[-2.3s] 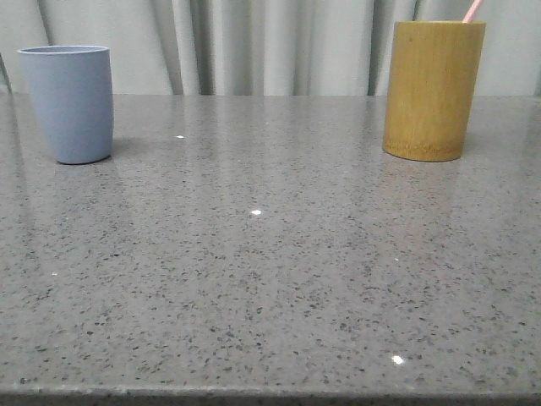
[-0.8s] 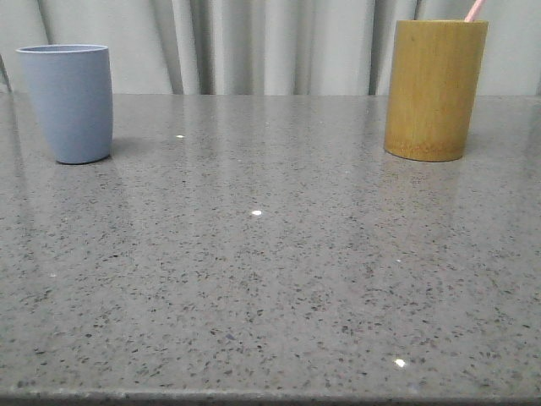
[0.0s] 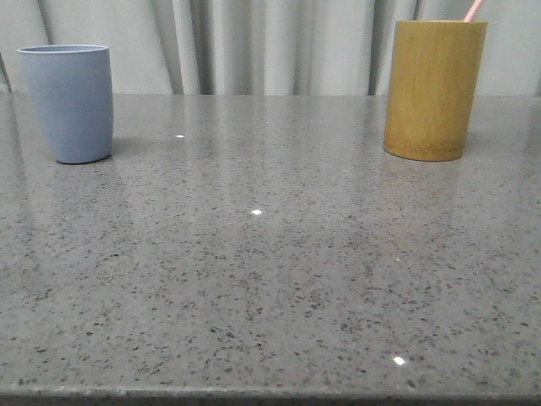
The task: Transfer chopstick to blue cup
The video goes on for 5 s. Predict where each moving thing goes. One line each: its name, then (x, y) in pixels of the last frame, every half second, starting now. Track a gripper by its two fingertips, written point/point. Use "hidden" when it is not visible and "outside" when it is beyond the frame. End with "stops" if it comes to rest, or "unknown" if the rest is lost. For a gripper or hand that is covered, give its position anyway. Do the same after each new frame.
blue cup: (72, 103) (72, 103) (72, 103) (72, 102) (76, 93) (79, 85) (152, 54) (232, 79) (254, 108) (261, 110) (261, 110)
black gripper: outside outside outside outside outside (31, 59)/(46, 52) outside (215, 73)/(232, 69) (215, 73)/(232, 69) (209, 79)/(243, 73) (201, 25)/(244, 21)

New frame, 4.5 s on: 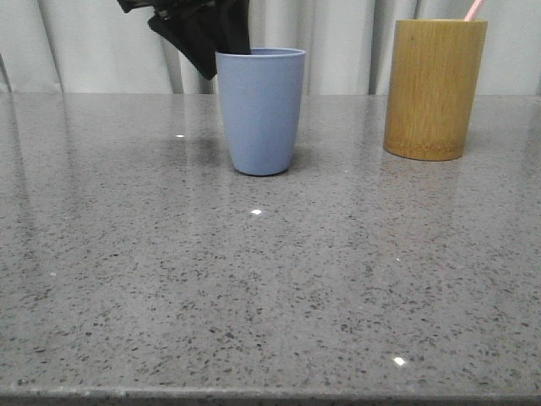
black gripper: (209, 79)/(243, 73) (201, 25)/(244, 21) outside outside outside outside outside outside outside outside outside

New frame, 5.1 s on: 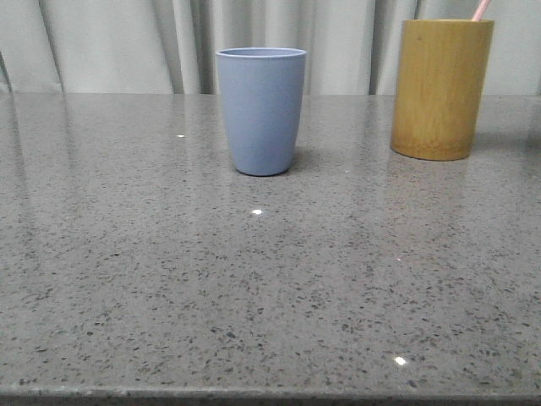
pink chopstick: (463, 46) (460, 20) (422, 2) hidden (276, 17) (273, 52) (278, 58) stops

